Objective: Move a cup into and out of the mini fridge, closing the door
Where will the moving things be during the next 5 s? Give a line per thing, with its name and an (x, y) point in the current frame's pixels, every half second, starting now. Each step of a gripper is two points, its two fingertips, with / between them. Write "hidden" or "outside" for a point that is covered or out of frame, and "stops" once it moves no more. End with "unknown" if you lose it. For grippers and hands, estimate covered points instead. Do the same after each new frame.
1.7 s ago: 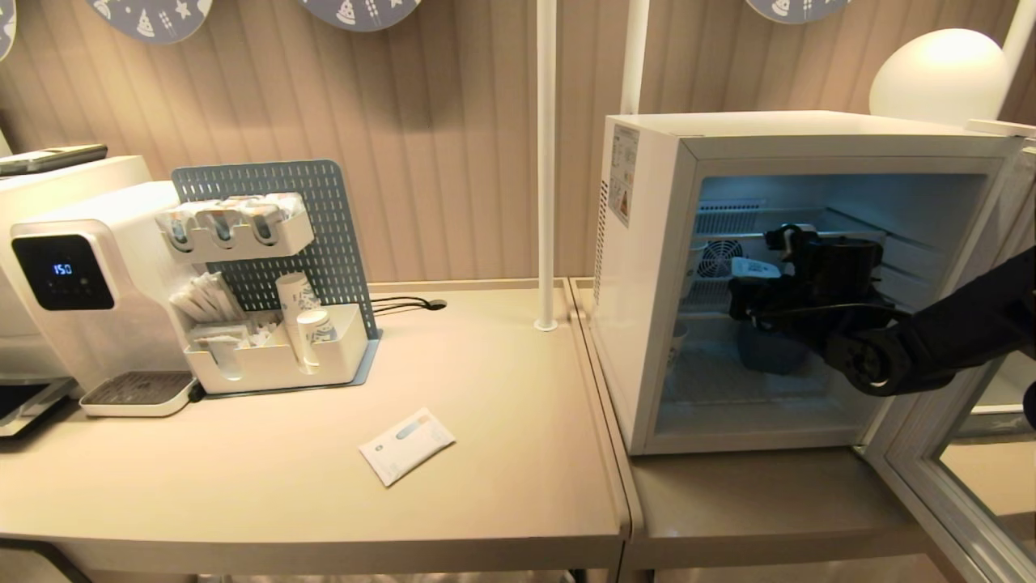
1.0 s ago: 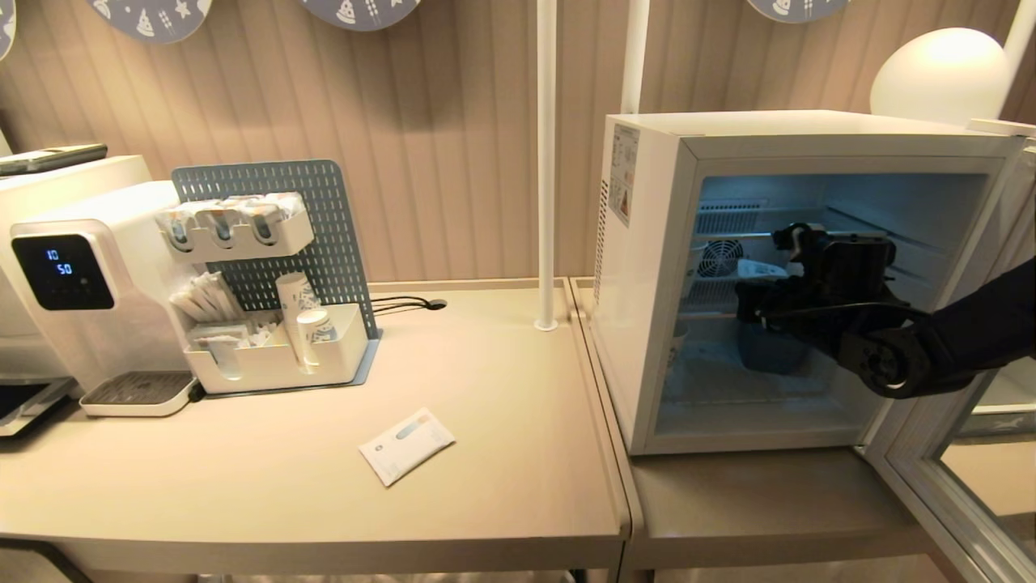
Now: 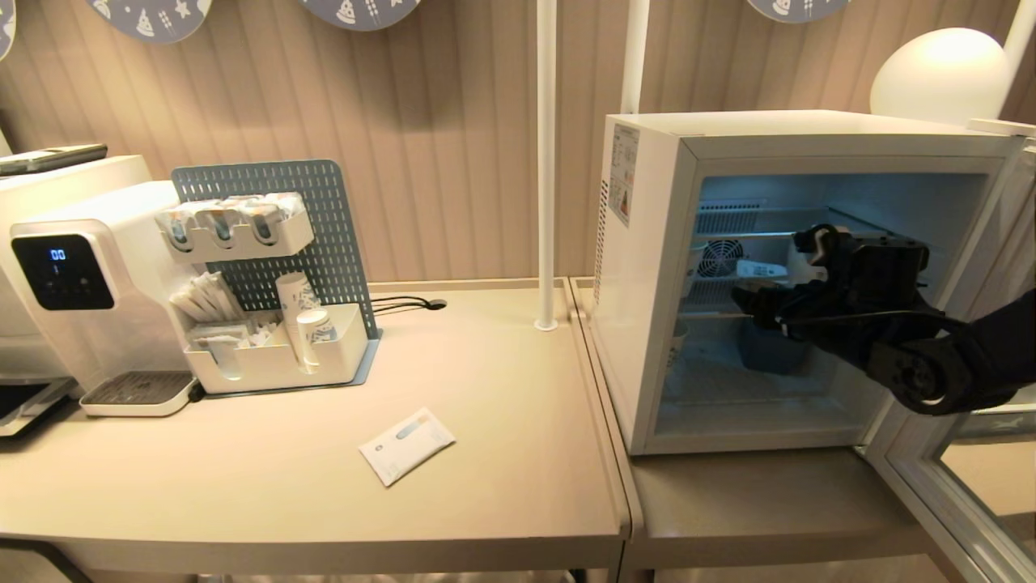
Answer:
small yogurt cup with blue lid: (759, 287) (759, 287) (759, 287) (759, 287) (758, 287) (755, 288) (746, 282) (734, 273) (722, 264) (702, 252) (696, 249)
mini fridge glass door: (991, 385) (991, 385) (991, 385) (991, 385) (991, 385) (989, 385) (982, 376) (973, 361) (963, 347) (943, 332) (940, 329)
robot's right gripper: (739, 297)/(806, 297) (754, 311)/(829, 311) (770, 334)/(853, 333) (822, 350)/(877, 346) outside outside stops

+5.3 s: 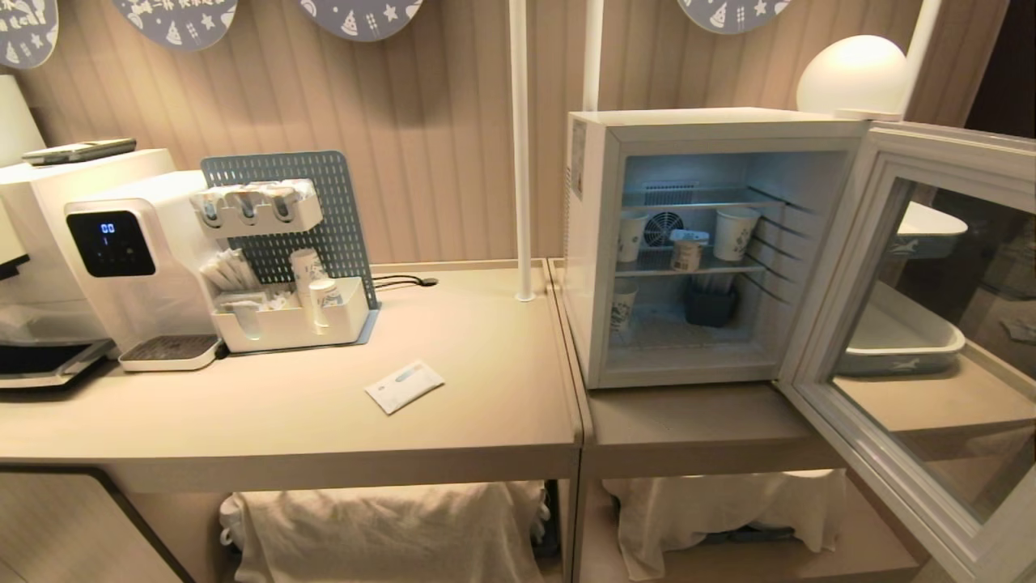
small yogurt cup with blue lid: (688, 249) (632, 251) (577, 252) (548, 253) stops
mini fridge glass door: (934, 330) (893, 333) (835, 341) (798, 345) (796, 345) (796, 344) (796, 343) (705, 343) (596, 311) (555, 286) (554, 276)
robot's right gripper: outside outside outside outside outside (943, 328)/(943, 329) (843, 337)/(844, 337) (723, 311)/(725, 312) (647, 264)/(649, 265) (614, 255)/(616, 255) (639, 259)/(640, 259)

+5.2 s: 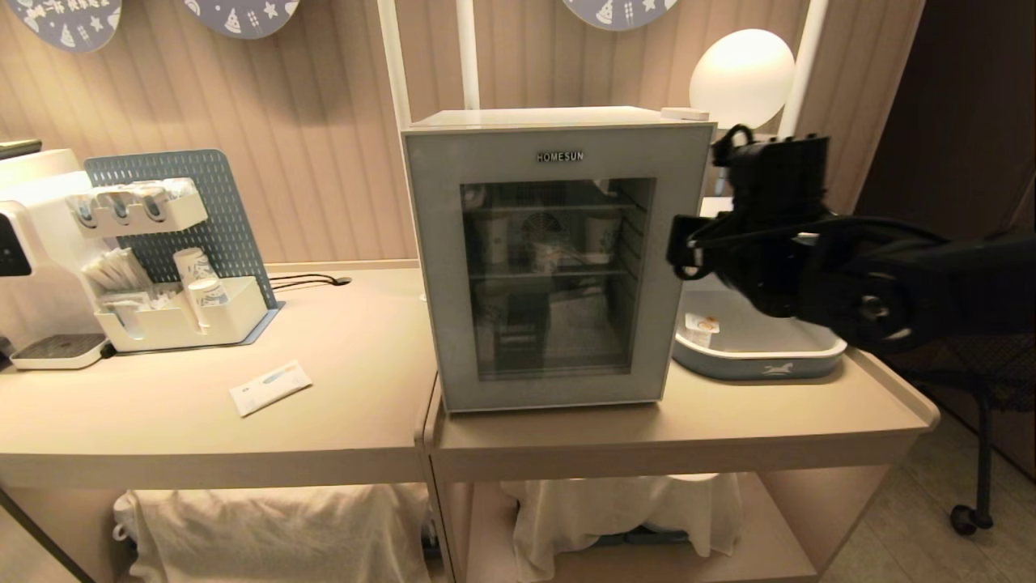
small yogurt cup with blue lid: (547, 251) (547, 251) (547, 253) (547, 253) (547, 253) (548, 258) (551, 271) stops
mini fridge glass door: (554, 272) (554, 272) (554, 274) (554, 274) (554, 274) (556, 281) (560, 298) stops
robot's left gripper: outside outside outside outside outside outside outside outside outside (60, 270)/(63, 270) (298, 262)/(319, 263)
robot's right gripper: (708, 234)/(710, 234) (782, 42)/(784, 44) outside stops

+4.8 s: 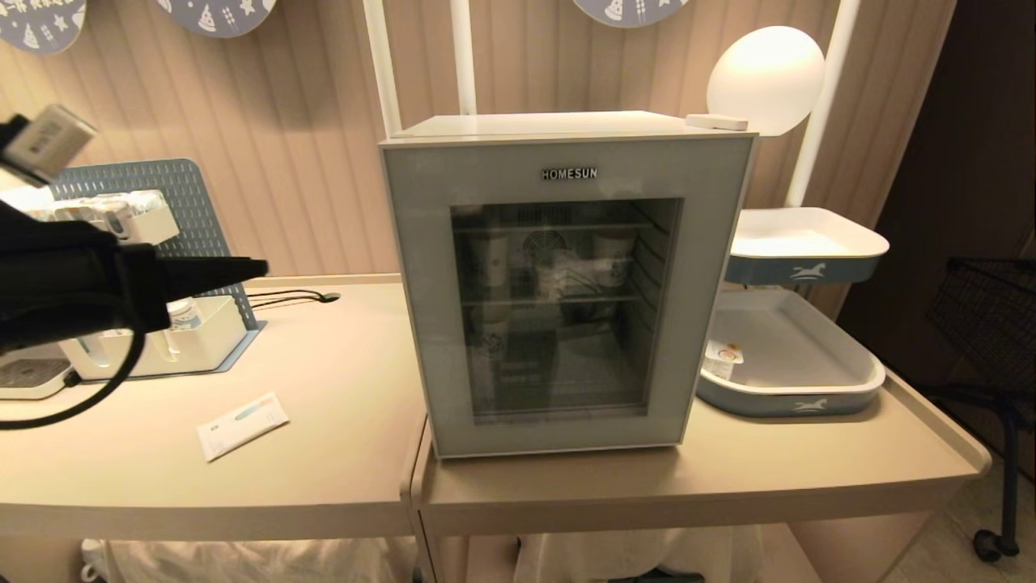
mini fridge glass door: (562, 303) (562, 303) (562, 303) (562, 303) (562, 303) (563, 304) (562, 308) (562, 314) (563, 326) (565, 332) (567, 335)
robot's left gripper: (245, 256)/(260, 257) (328, 283)/(351, 290) (364, 310)/(387, 331) (398, 318)/(422, 342) (410, 321)/(433, 346) (422, 316)/(447, 342) (435, 321)/(460, 350) (425, 333)/(449, 365) (380, 351)/(403, 394) (338, 355)/(353, 366) (414, 386)/(415, 387)

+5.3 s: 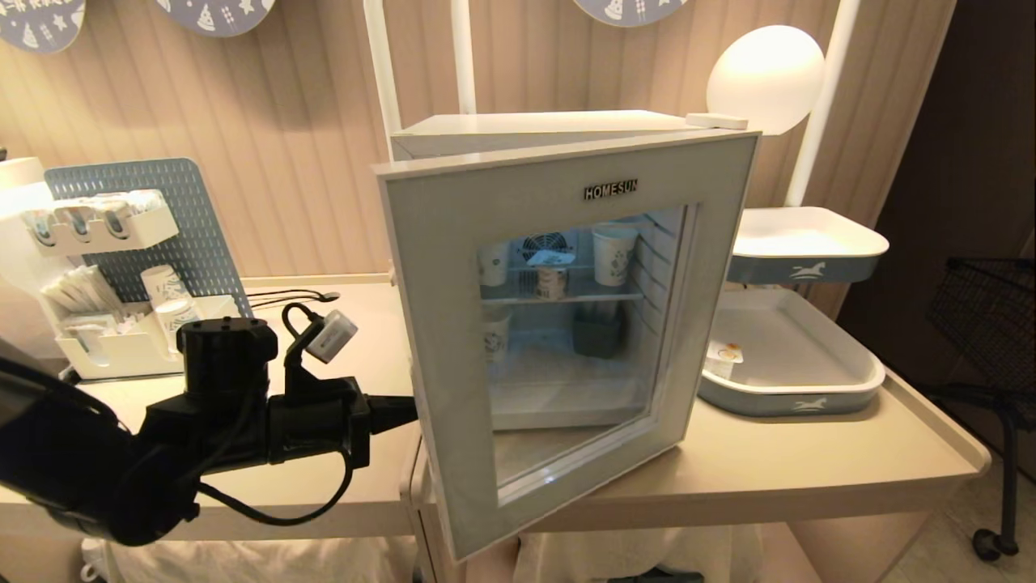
mini fridge glass door: (570, 338) (589, 359) (646, 375) (723, 389) (829, 386) (866, 384) (876, 383) stops
robot's left gripper: (433, 402)/(434, 404) (460, 425)/(460, 427) (534, 462)/(535, 464) (641, 511)/(643, 515) outside outside outside (610, 493)/(612, 496) (412, 398)/(414, 398) (159, 369)/(163, 369) outside

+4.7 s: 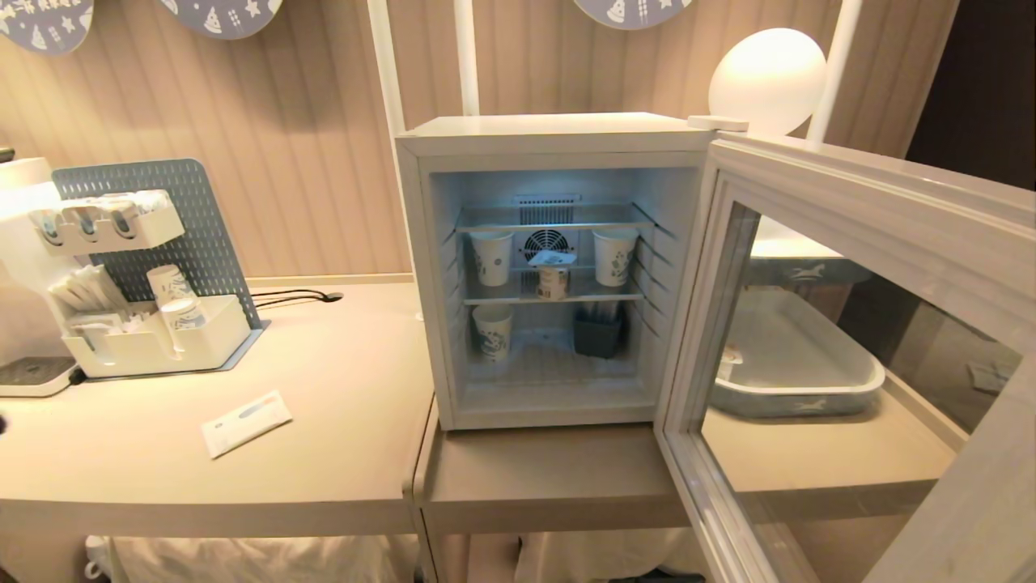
small yogurt cup with blue lid: (554, 275) (554, 275) (554, 275) (554, 275) (550, 258) (547, 242) (560, 235) (600, 234) (646, 233) (668, 235) (669, 238)
mini fridge glass door: (882, 382) (882, 382) (882, 382) (882, 382) (823, 353) (765, 323) (760, 307) (819, 306) (874, 304) (895, 304) (897, 308)

